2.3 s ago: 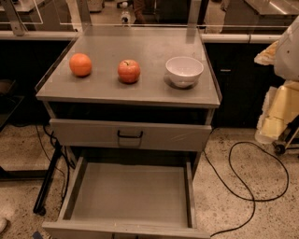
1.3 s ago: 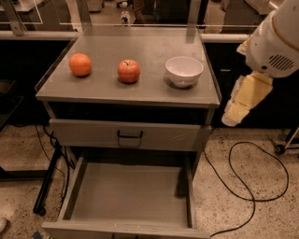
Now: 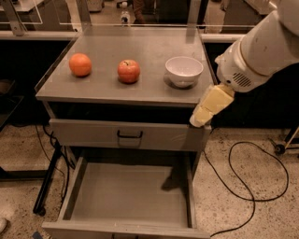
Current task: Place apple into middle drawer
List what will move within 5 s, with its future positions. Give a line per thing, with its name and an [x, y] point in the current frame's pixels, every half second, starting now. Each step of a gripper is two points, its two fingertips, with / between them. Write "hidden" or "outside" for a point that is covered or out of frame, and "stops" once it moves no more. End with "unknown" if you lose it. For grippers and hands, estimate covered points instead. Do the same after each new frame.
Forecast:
robot gripper with yellow fingers: [194, 123]/[216, 60] [184, 122]/[208, 61] [174, 120]/[199, 63] [165, 118]/[190, 63] [156, 113]/[180, 63] [148, 108]/[171, 63] [141, 103]/[164, 62] [135, 99]/[158, 60] [129, 94]/[150, 58] [125, 93]/[145, 58] [121, 91]/[141, 58]

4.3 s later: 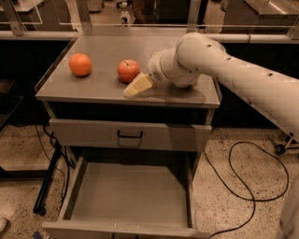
red apple: [129, 71] [129, 71] [129, 71] [130, 70] [131, 65] [131, 58] [130, 51] [130, 52] [131, 63] [135, 75] [141, 84]
robot gripper with yellow fingers: [126, 94]/[147, 58] [122, 92]/[142, 58] [120, 89]/[137, 61] [123, 81]/[135, 63] [124, 75]/[135, 59] [124, 70]/[135, 52] [124, 65]/[135, 46] [123, 67]/[134, 47] [123, 78]/[135, 57] [125, 90]/[138, 69] [130, 99]/[144, 77]

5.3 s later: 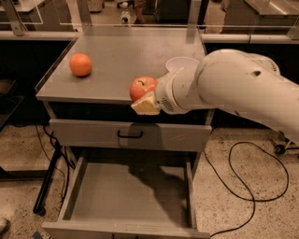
red apple: [144, 91] [147, 113] [148, 130] [144, 152] [141, 166] [140, 174] [142, 184] [143, 186] [143, 189] [139, 190] [136, 189]
robot gripper with yellow fingers: [133, 106]/[147, 84] [136, 128]/[150, 106] [136, 143]/[150, 123] [132, 165]/[146, 146] [129, 177]/[144, 160] [128, 185]/[143, 169] [130, 194]/[144, 179] [131, 195]/[145, 181] [130, 198]/[145, 184] [128, 197]/[141, 185] [125, 196]/[139, 184]

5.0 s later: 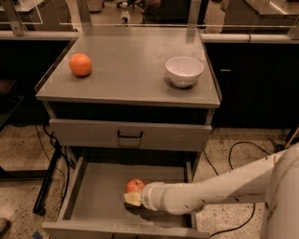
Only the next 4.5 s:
red apple: [136, 189] [137, 192] [137, 195] [136, 197] [134, 200] [131, 202] [131, 203] [132, 204] [136, 209] [138, 211]
robot gripper with yellow fingers: [125, 196]/[139, 184] [126, 199]/[139, 187] [127, 202]/[140, 190] [126, 204]/[139, 192] [124, 207]/[136, 195] [122, 209]/[134, 198] [122, 209]/[134, 198] [120, 210]/[135, 198] [116, 213]/[137, 199] [113, 215]/[139, 199]

